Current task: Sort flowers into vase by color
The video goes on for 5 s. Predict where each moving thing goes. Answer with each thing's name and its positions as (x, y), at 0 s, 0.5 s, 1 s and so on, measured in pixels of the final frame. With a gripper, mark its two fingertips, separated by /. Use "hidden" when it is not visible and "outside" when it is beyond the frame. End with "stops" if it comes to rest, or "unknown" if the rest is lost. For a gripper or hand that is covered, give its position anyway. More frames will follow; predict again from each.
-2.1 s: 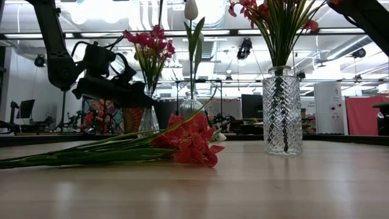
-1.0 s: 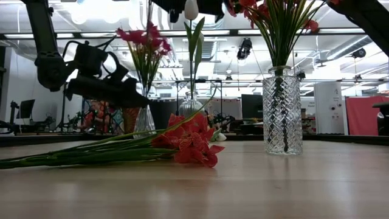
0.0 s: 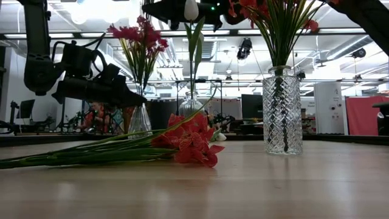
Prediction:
pink flower bunch: (147, 10) (151, 11) (152, 14) (151, 19) (150, 23) (148, 28) (147, 34) (146, 35) (147, 35) (147, 36) (144, 37)
robot's right gripper: (143, 13)/(143, 13) (149, 13)/(149, 14) (149, 19)/(149, 19) (144, 27)/(145, 27) (144, 30)/(144, 31) (143, 36)/(143, 36) (143, 41)/(143, 41) (143, 43)/(143, 44) (143, 47)/(143, 48) (143, 46)/(144, 46) (144, 50)/(145, 52)

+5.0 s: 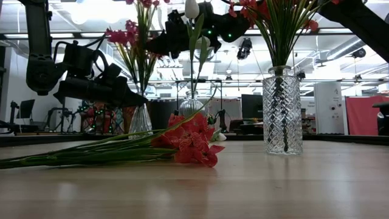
pink flower bunch: (144, 37) (143, 37) (143, 38) (143, 38) (143, 38) (144, 40) (146, 45) (146, 45) (146, 46) stops
robot's right gripper: (144, 50)/(145, 52) (142, 44)/(144, 46) (142, 46)/(144, 47) (142, 47)/(142, 47) (143, 51)/(143, 51) (144, 55)/(144, 55) (145, 60)/(145, 60) stops

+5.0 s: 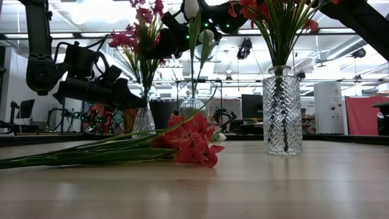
robot's right gripper: (145, 61)/(147, 61) (146, 57)/(150, 58) (146, 51)/(151, 53) (144, 51)/(148, 53) (144, 49)/(147, 50) (146, 52)/(147, 52) (148, 55)/(148, 55) (148, 57)/(149, 58) (148, 61)/(149, 61) stops

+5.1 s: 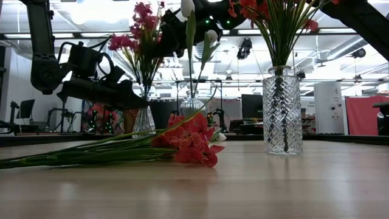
pink flower bunch: (148, 51) (148, 52) (148, 53) (148, 53) (147, 53) (146, 53) (144, 54) (143, 55) (144, 55) (144, 57) (145, 59)
robot's right gripper: (148, 59)/(148, 59) (148, 59)/(149, 59) (149, 58)/(152, 59) (154, 54)/(158, 55) (148, 52)/(152, 54) (145, 58)/(150, 59) (141, 61)/(145, 62) (143, 60)/(144, 60) (145, 62)/(145, 62) (146, 65)/(146, 65) (146, 70)/(147, 70)

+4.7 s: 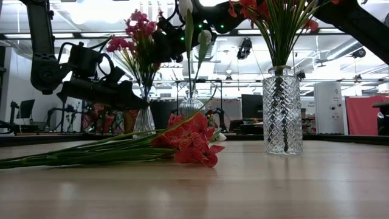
robot's left gripper: (145, 107)/(149, 106) (145, 107)/(149, 106) (145, 107)/(149, 106) (145, 107)/(149, 105) (144, 108)/(149, 106) (141, 104)/(146, 102) (140, 104)/(145, 102) (140, 104)/(145, 102) (140, 103)/(145, 102) (134, 97)/(138, 95) (128, 97)/(128, 89)
robot's right gripper: (146, 67)/(146, 67) (146, 71)/(147, 71) (146, 69)/(149, 69) (146, 68)/(151, 69) (149, 64)/(153, 65) (149, 64)/(154, 65) (152, 60)/(157, 61) (155, 54)/(160, 56) (161, 35)/(166, 39) outside/(180, 3) outside

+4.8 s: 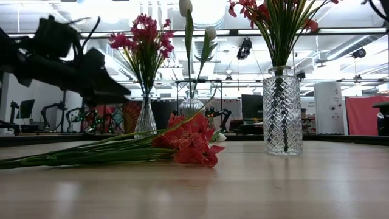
red flower bunch: (134, 147) (137, 148) (139, 149) (142, 150) (130, 149) (131, 149) (136, 149) (140, 150) hidden hidden hidden
robot's left gripper: (129, 100)/(131, 94) (105, 86)/(100, 78) (92, 113)/(80, 109) (89, 159)/(74, 168) (80, 146)/(63, 152) (66, 114)/(32, 109) (37, 172)/(4, 184) (33, 175)/(31, 175) (65, 42)/(65, 42) outside outside

